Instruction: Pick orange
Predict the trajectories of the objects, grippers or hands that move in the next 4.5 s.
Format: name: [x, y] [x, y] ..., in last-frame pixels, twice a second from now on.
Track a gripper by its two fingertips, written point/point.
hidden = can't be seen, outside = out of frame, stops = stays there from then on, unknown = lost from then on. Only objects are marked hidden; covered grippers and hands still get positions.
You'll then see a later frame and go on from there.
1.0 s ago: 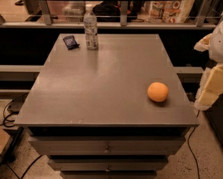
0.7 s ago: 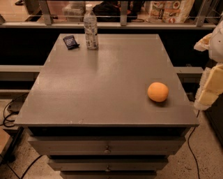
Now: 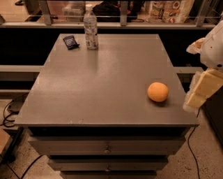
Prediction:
orange: [158, 92] [158, 92] [158, 92] [158, 92] [158, 92] [158, 92] [158, 92] [157, 93] [154, 92] [153, 92]
robot gripper: [188, 108]/[188, 50] [178, 109]/[180, 54] [168, 109]/[172, 58] [163, 111]/[167, 63] [160, 110]/[166, 64] [159, 112]/[165, 67] [157, 113]/[164, 70] [156, 108]/[161, 81] [153, 103]/[158, 84] [153, 102]/[157, 84]

